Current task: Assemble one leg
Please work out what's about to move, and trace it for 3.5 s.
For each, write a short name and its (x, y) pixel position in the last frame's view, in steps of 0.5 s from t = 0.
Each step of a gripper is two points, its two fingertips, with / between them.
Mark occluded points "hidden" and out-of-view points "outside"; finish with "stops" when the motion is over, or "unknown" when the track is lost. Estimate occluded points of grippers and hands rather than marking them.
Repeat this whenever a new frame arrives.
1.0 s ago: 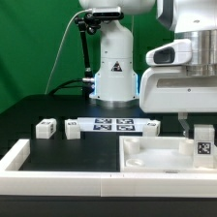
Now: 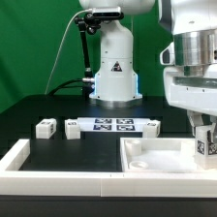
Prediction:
white table leg with tags: (208, 147) (209, 147) (210, 147) (210, 147) (210, 147) (207, 148) (194, 148) (184, 148)
white square tabletop: (169, 157) (169, 157) (169, 157) (169, 157) (169, 157) (168, 157) (160, 156) (153, 155)
gripper: (202, 137)/(212, 141) (203, 136)/(211, 141) (198, 134)/outside (191, 136)/outside (187, 139)/outside (196, 139)/outside (192, 138)/(211, 141) (175, 137)/(191, 141)

